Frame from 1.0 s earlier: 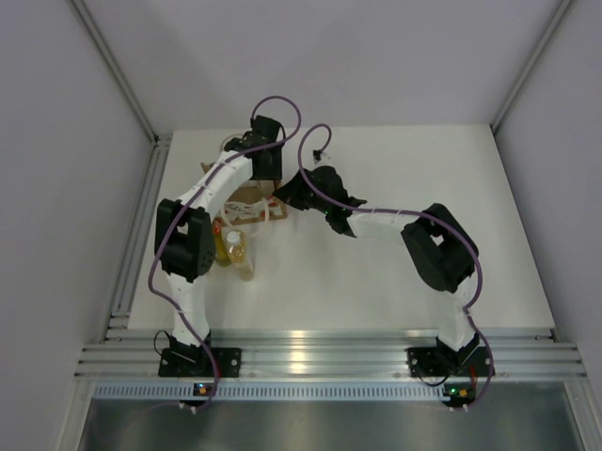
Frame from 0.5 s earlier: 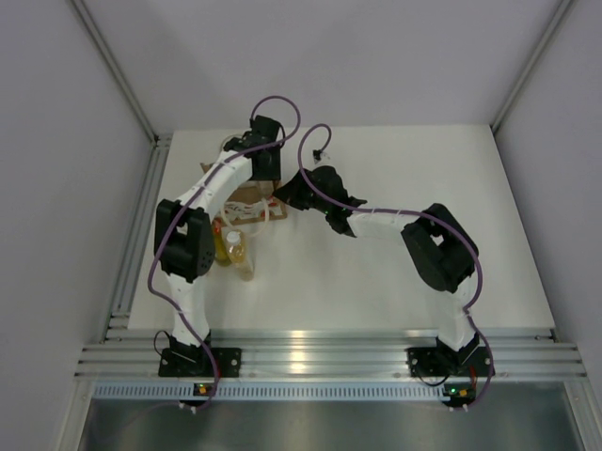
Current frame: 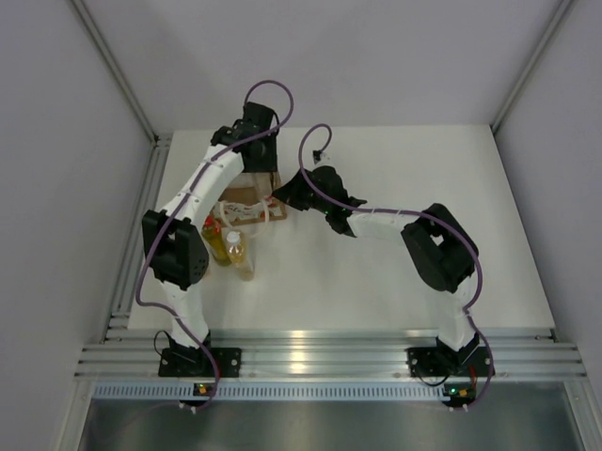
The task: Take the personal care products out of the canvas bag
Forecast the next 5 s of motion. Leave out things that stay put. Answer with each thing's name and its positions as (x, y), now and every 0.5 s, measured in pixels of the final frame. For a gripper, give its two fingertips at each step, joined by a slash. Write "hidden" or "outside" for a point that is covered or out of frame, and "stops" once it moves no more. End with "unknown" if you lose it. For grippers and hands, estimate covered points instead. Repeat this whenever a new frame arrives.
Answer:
clear bottle with dark cap: (263, 181) (259, 171) (245, 153) (242, 174) (259, 202) (280, 230) (279, 245) (281, 254) (278, 257) stops
left gripper: (255, 171)/(270, 171) (247, 161)/(263, 160) (229, 154)/(243, 147) (224, 176)/(233, 163) (241, 201)/(252, 190) (267, 225)/(281, 220) (271, 236)/(287, 237) (272, 243)/(288, 244) (267, 246)/(287, 247) (262, 244)/(293, 244) (242, 215)/(270, 220)
right gripper: (272, 194)/(277, 197) (271, 194)/(277, 197) (265, 192)/(285, 201) (272, 180)/(295, 192) (315, 157)/(339, 172) (354, 190)/(380, 204) (359, 203)/(386, 217) (361, 207)/(387, 222) (362, 206)/(388, 221) (362, 206)/(388, 221) (384, 212)/(410, 227)

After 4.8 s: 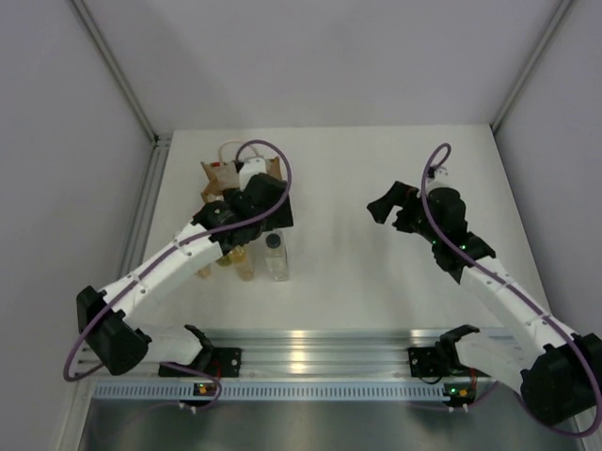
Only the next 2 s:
left gripper: (260, 223)/(289, 219) (206, 198)/(232, 223) (168, 209)/(192, 246) (152, 247)/(180, 281) (149, 253)/(177, 284)
right gripper: (367, 207)/(394, 223) (418, 223)/(442, 235) (457, 247)/(479, 257) (473, 273)/(496, 282) (474, 278)/(497, 288)

